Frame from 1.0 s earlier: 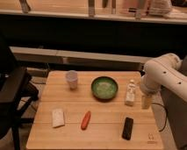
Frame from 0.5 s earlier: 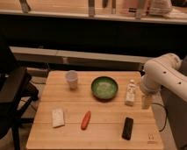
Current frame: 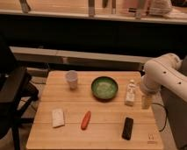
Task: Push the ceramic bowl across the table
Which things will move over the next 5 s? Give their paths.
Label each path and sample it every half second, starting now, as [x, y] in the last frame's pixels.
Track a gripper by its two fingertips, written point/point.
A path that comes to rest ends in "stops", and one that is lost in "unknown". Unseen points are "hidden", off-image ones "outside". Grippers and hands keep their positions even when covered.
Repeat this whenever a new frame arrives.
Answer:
robot's right gripper: [144, 108]/[139, 87] [144, 108]/[139, 87] [142, 102]/[137, 82] [142, 101]/[137, 81] [141, 98]/[135, 78] [138, 96]/[132, 77] [136, 95]/[130, 77] [134, 95]/[128, 77] [132, 95]/[127, 77] [130, 95]/[125, 77] [128, 92]/[124, 80]

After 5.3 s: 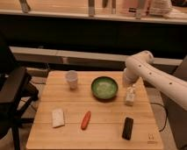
green ceramic bowl: [105, 88] [105, 88] [105, 88] [105, 88] [105, 88] [105, 88] [105, 88] [105, 88] [104, 88] [102, 89] [98, 90]
robot's right gripper: [126, 89]/[124, 83] [125, 87]/[125, 86] [124, 87]/[124, 85] [124, 86]/[123, 85] [124, 87]/[123, 85] [123, 87]/[123, 85] [123, 87]/[122, 86] [122, 87]/[121, 86] [120, 88]/[120, 87] [119, 89]/[118, 88] [115, 91]/[114, 90]

